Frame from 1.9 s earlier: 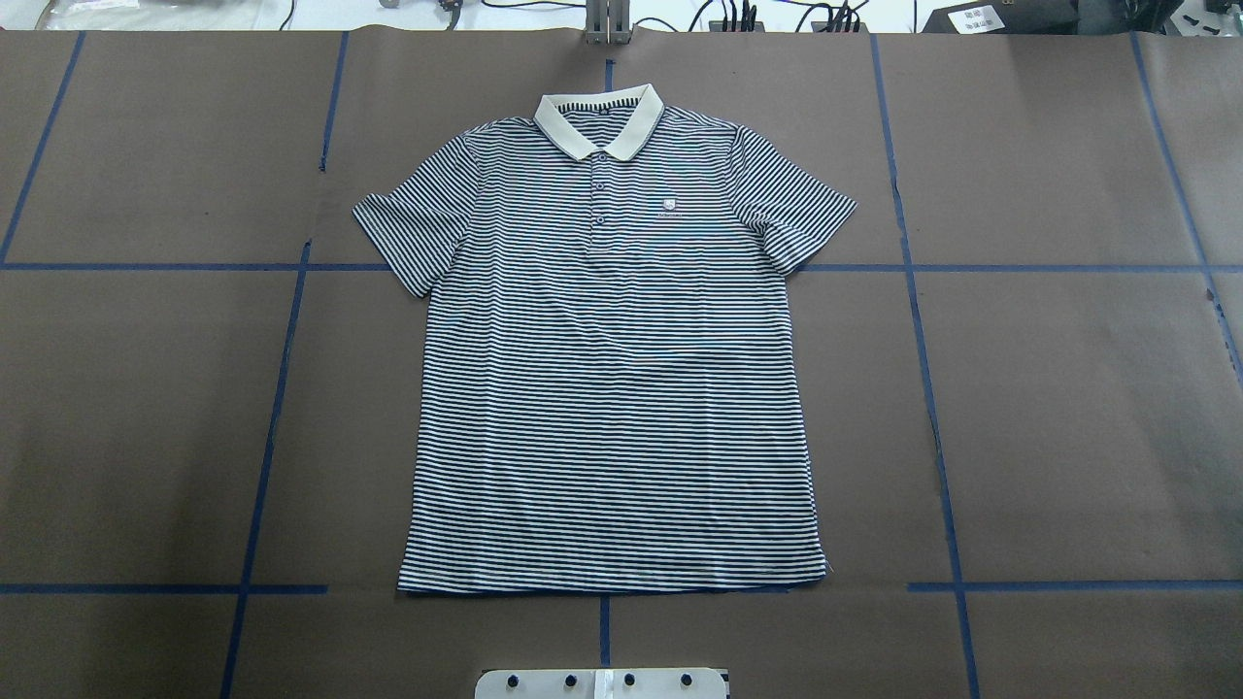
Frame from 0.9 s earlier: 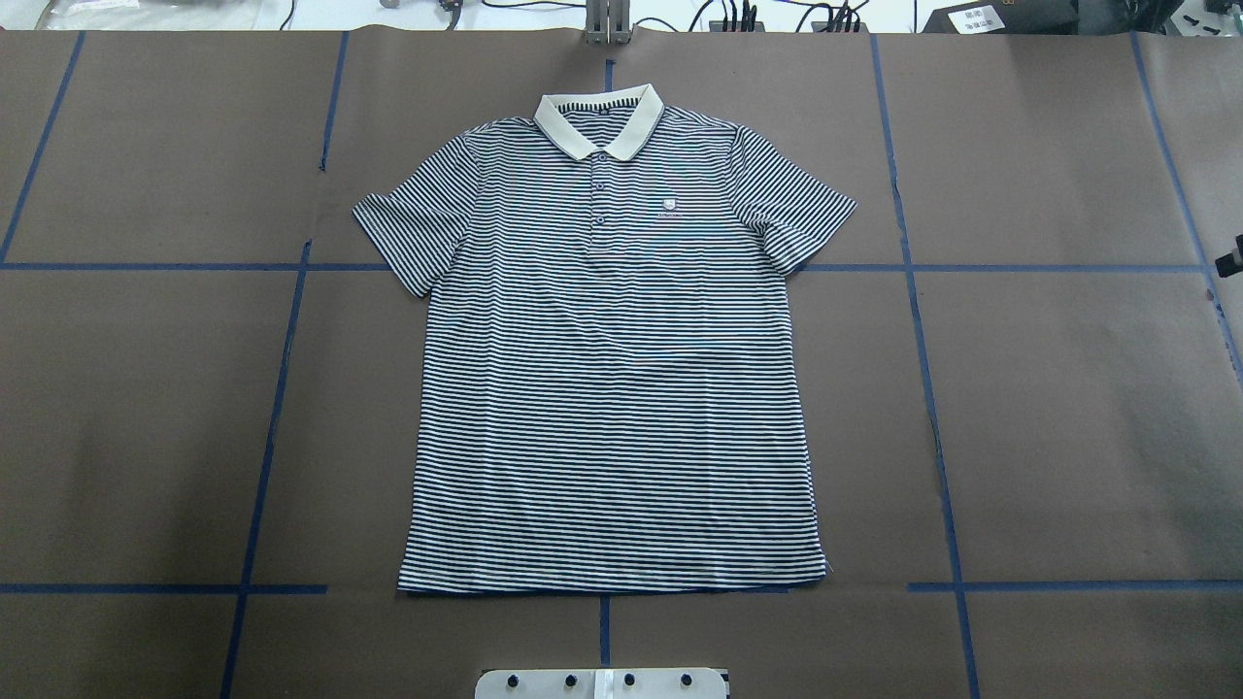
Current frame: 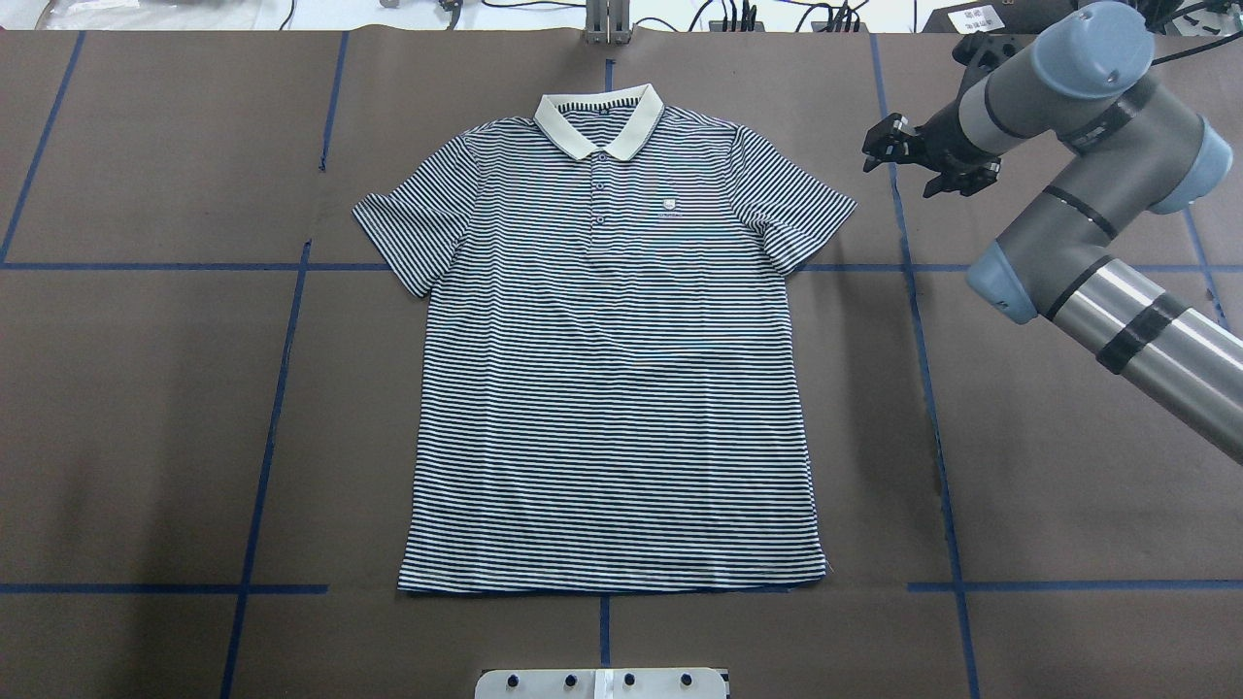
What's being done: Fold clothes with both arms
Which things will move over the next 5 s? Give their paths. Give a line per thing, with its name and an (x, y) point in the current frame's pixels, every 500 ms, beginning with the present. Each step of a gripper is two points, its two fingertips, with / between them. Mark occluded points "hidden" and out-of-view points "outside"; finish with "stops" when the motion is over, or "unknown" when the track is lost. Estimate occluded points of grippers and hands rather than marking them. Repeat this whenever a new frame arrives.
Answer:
robot's left gripper: outside outside outside outside outside outside outside outside (25, 175)/(74, 166) (269, 179)/(328, 175) (317, 193)/(367, 192)
robot's right gripper: (866, 166)/(924, 191) (829, 174)/(874, 201) (826, 189)/(866, 212) (837, 200)/(858, 212) (832, 197)/(833, 197) (776, 180)/(777, 180) (717, 165)/(717, 165) (714, 162)/(719, 165) (707, 141)/(754, 168) (820, 137)/(881, 171) (878, 149)/(940, 181)

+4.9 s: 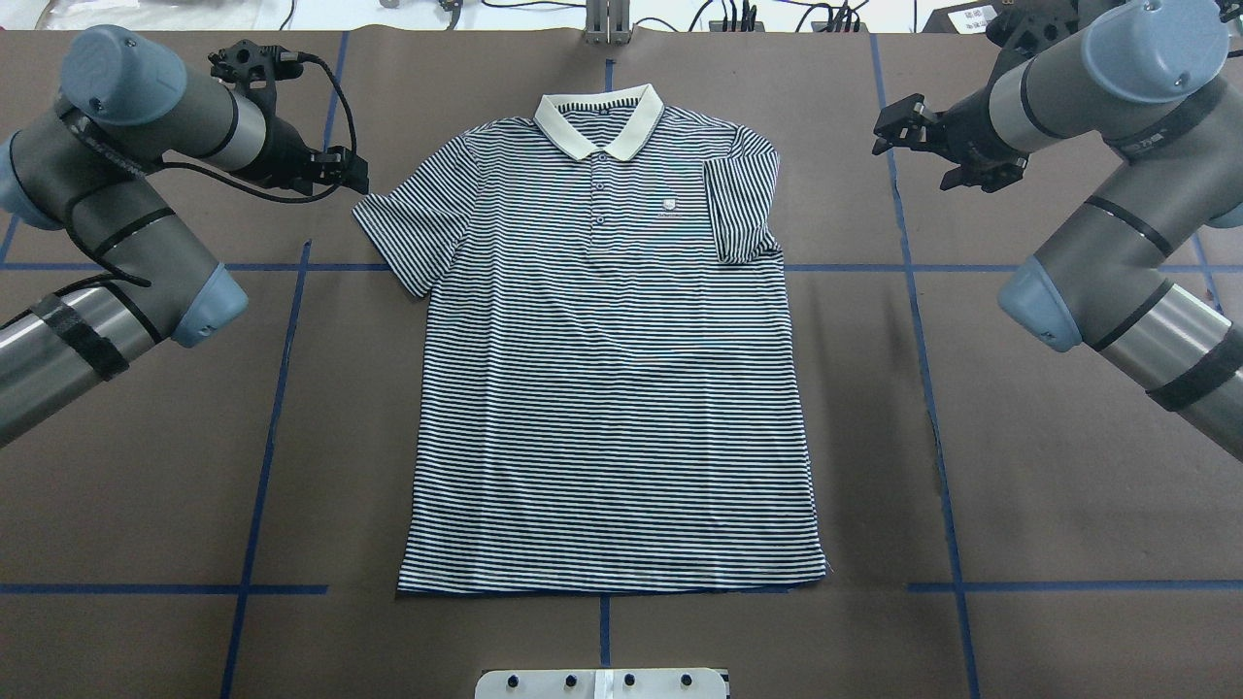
robot's left gripper: (316, 191)/(367, 190) (339, 207)/(380, 207) (350, 208)/(385, 208) (355, 207)/(377, 208) (371, 203)/(372, 203) (423, 191)/(424, 191) (490, 188)/(491, 188) (504, 182)/(505, 182) (500, 185)/(517, 184) (466, 201)/(508, 200) (418, 265)/(460, 265)
robot's right gripper: (877, 149)/(939, 181) (879, 147)/(941, 179) (882, 149)/(944, 180) (882, 148)/(944, 180) (885, 147)/(947, 179) (886, 147)/(949, 178) (891, 147)/(954, 177) (891, 145)/(954, 175) (877, 145)/(940, 176) (815, 229)/(873, 274) (797, 414)/(850, 460)

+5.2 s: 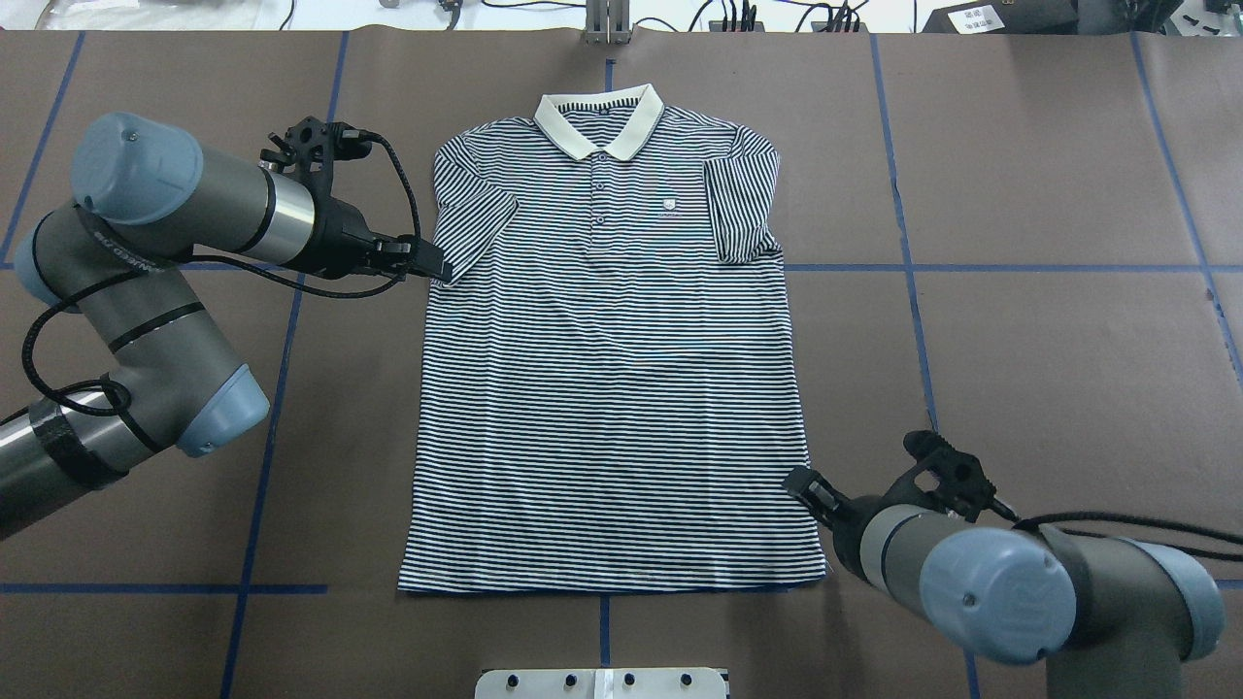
robot's left gripper: (410, 272)/(451, 273) (408, 273)/(454, 274) (408, 273)/(454, 275) (408, 273)/(454, 275) (408, 273)/(454, 274) (413, 286)/(460, 283) (416, 416)/(470, 406) (405, 537)/(456, 526) (396, 574)/(446, 562) (403, 576)/(439, 567) (423, 578)/(424, 578)
robot's right gripper: (796, 485)/(849, 533) (793, 531)/(843, 580) (791, 540)/(839, 586) (796, 550)/(832, 584) (803, 556)/(826, 577) (810, 569)/(811, 570) stops

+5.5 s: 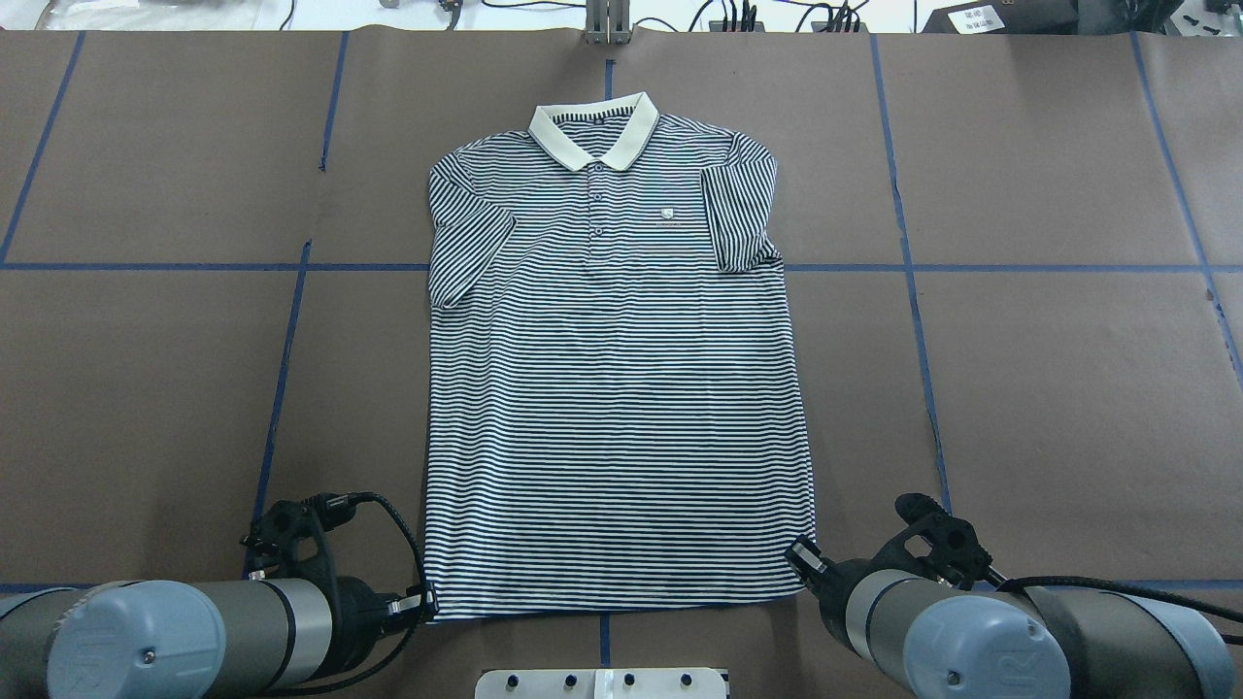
striped polo shirt: (612, 369) (612, 365) (610, 303) (609, 264) (607, 252) (605, 243) stops
robot's left gripper: (430, 606)/(431, 606) (430, 582)/(431, 582) (459, 377)/(460, 377) (423, 240)/(423, 240) (433, 207)/(434, 207) (424, 182)/(424, 182) (416, 176)/(416, 176) (419, 173)/(420, 173) (419, 172)/(421, 172) (415, 169)/(426, 167) (417, 164)/(428, 161)
robot's right gripper: (809, 575)/(810, 576) (816, 521)/(817, 522) (805, 370)/(806, 371) (799, 244)/(800, 245) (776, 182)/(777, 183) (775, 168)/(776, 169) (775, 161)/(775, 162) (773, 162)/(775, 163) (762, 154)/(776, 165) (743, 126)/(774, 155) (762, 189)/(797, 224)

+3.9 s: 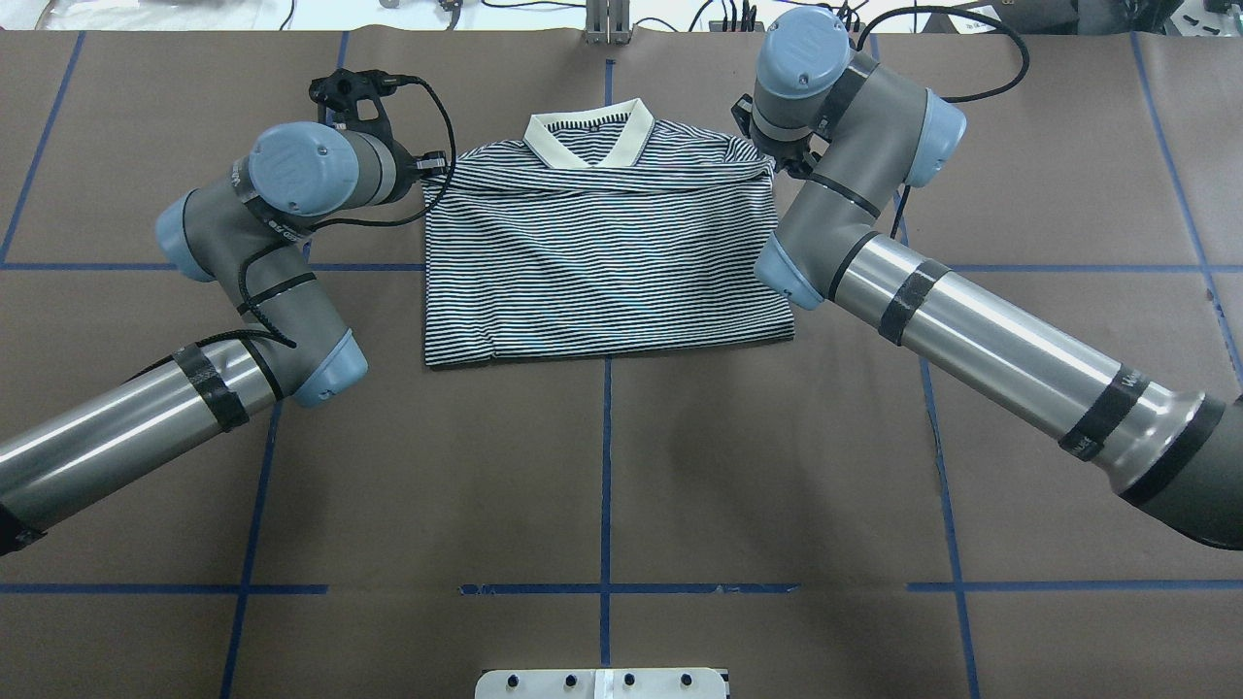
striped polo shirt: (604, 239) (604, 239) (604, 239) (604, 239) (604, 239) (604, 239) (602, 241) (612, 271) (655, 366) (689, 443) (689, 443)
robot's left gripper: (419, 172)/(422, 172) (414, 171)/(425, 169) (417, 164)/(429, 161) (413, 165)/(425, 163) (414, 166)/(425, 164) (414, 166)/(425, 164) (414, 164)/(426, 162) (416, 161)/(428, 159) (425, 162)/(437, 160) (450, 209)/(461, 206) (461, 283)/(474, 279)
robot's right gripper: (765, 156)/(776, 165) (743, 128)/(774, 156) (759, 172)/(794, 206) (775, 268)/(813, 305) (770, 297)/(809, 333) (769, 313)/(799, 340) (779, 329)/(780, 331) (766, 379)/(768, 380) (810, 556)/(812, 558) (815, 639)/(841, 656) (803, 503)/(871, 560)

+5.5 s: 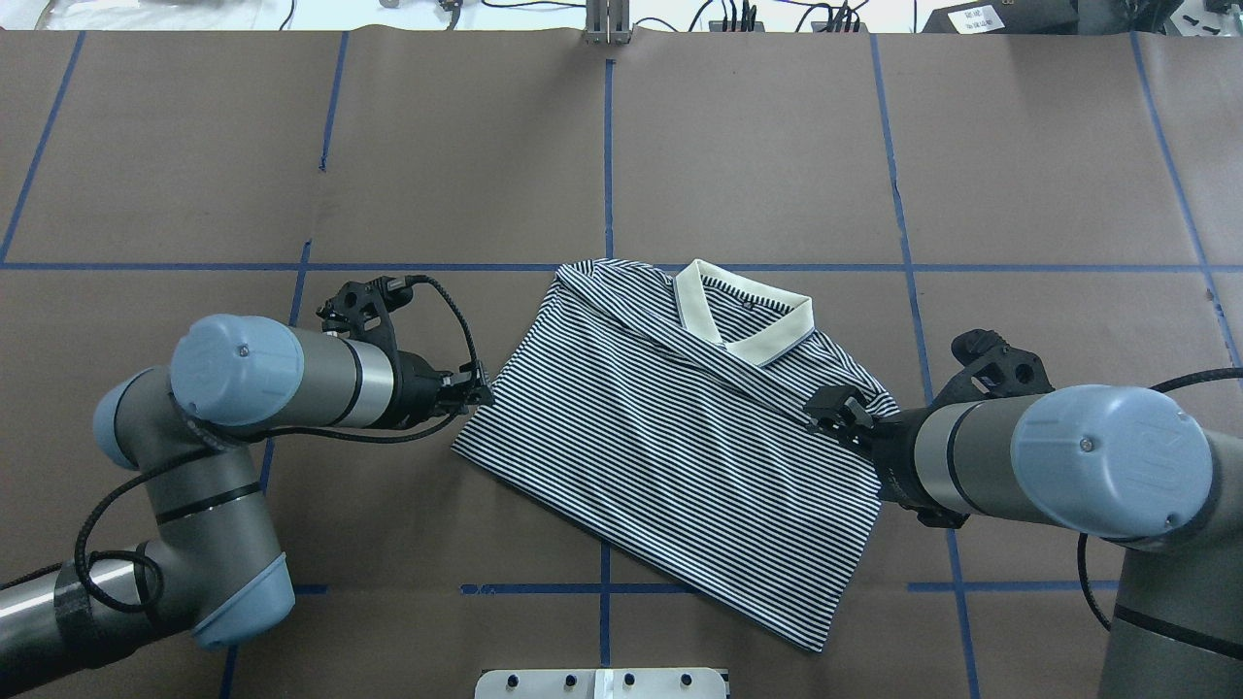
robot's left gripper: (470, 401)/(493, 392) (455, 439)/(485, 426) (454, 443)/(485, 429) (450, 444)/(482, 430) (450, 444)/(481, 430) (467, 435)/(468, 435) (464, 437)/(465, 436) (466, 448)/(488, 437) (459, 449)/(492, 433) stops

